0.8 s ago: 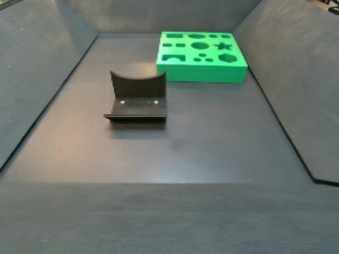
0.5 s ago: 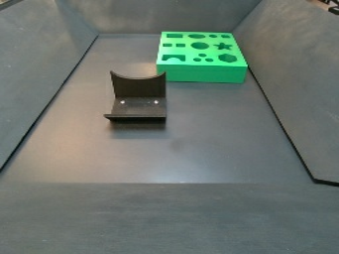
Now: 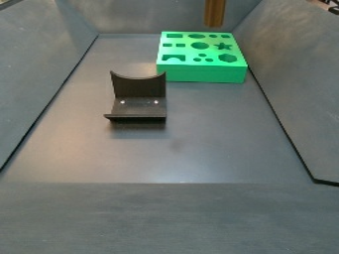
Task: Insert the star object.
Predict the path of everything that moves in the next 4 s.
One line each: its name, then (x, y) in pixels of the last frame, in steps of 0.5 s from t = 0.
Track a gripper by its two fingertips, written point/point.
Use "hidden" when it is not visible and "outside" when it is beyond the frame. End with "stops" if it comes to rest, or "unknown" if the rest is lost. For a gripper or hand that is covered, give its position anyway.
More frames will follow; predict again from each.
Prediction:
brown star peg: (215, 5) (224, 25) (226, 28) (227, 28) (228, 32) (227, 34) (226, 36) (224, 38) (226, 39)
robot gripper: outside (218, 19)/(236, 19) (220, 22)/(237, 22) (221, 23)/(238, 23) (221, 28)/(238, 27) (222, 29)/(238, 28) (221, 30)/(237, 29) (219, 33)/(235, 31) (221, 34)/(236, 32)

